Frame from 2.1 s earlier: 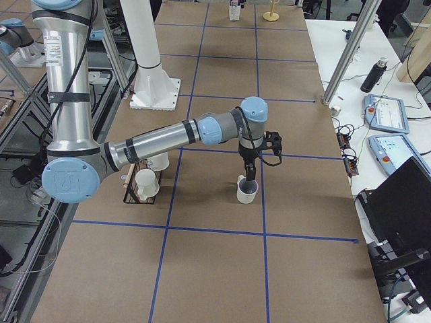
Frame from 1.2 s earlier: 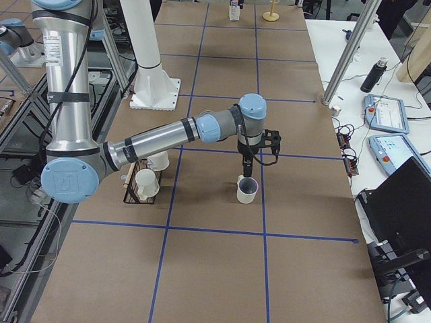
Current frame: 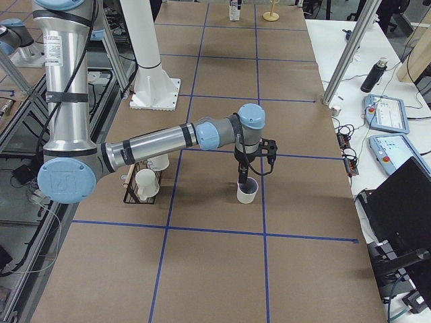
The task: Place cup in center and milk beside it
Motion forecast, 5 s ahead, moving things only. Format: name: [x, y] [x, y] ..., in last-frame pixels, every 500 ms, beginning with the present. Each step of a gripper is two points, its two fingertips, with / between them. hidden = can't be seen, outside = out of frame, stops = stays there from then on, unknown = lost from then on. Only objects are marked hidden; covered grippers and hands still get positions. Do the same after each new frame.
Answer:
white cup with dark interior: [246, 190] [246, 190] [246, 190] [246, 190] [246, 190] [247, 186] [250, 140] [252, 110] [251, 103] [250, 96] [250, 92]
robot's right gripper: [242, 163]/[241, 182] [247, 175]/[247, 193] [252, 180]/[252, 198] [250, 184]/[250, 200] [248, 187]/[248, 201] [248, 192]/[248, 194] [256, 148]/[256, 149] [252, 104]/[252, 105] [251, 94]/[252, 94] [250, 91]/[250, 92] [251, 85]/[252, 94]

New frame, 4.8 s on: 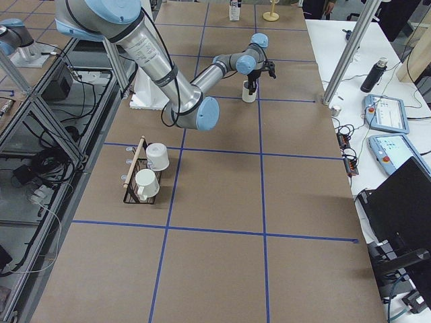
robot's left gripper: [238, 3]/[238, 8] outside/[240, 1] outside outside outside outside outside outside outside outside outside
robot's right gripper: [249, 90]/[250, 94] [259, 77]/[260, 89] [263, 87]/[263, 101] [261, 94]/[261, 108] [259, 96]/[259, 110] [258, 96]/[259, 110] [257, 96]/[258, 110] [256, 98]/[257, 111] stops

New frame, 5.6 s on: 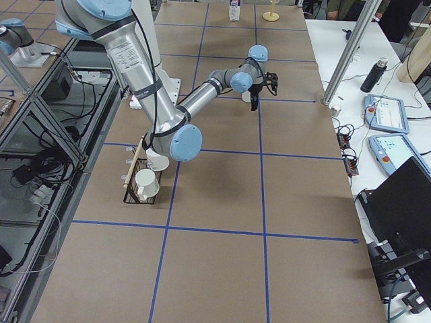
blue and white milk carton: [234, 9] [237, 9] [247, 19] [259, 30] [261, 44] [261, 59] [261, 72] [263, 75] stops
robot's left gripper: outside outside outside [262, 14]/[263, 17] [261, 41]/[262, 45] [259, 57]/[260, 61] [259, 62]/[261, 67] [262, 65]/[264, 70] [262, 63]/[264, 70] [265, 49]/[268, 56] [255, 27]/[254, 34]
robot's right gripper: [252, 97]/[253, 110] [252, 97]/[253, 110] [250, 103]/[251, 117] [247, 114]/[247, 129] [246, 121]/[246, 136] [246, 124]/[246, 139] [246, 125]/[246, 140] [246, 125]/[246, 141] [246, 125]/[246, 141] [248, 126]/[248, 141] [252, 130]/[252, 146]

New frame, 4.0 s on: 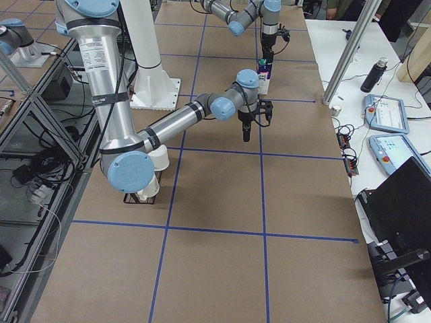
robot's left gripper: [262, 63]/[264, 70] [265, 50]/[268, 57] [255, 28]/[255, 35] [245, 10]/[241, 17] stops
robot's right gripper: [246, 125]/[246, 141] [248, 126]/[248, 141] [252, 130]/[252, 146] [254, 145]/[253, 162] [246, 157]/[245, 175] [241, 158]/[242, 177] [242, 155]/[243, 174] [242, 154]/[243, 173] stops

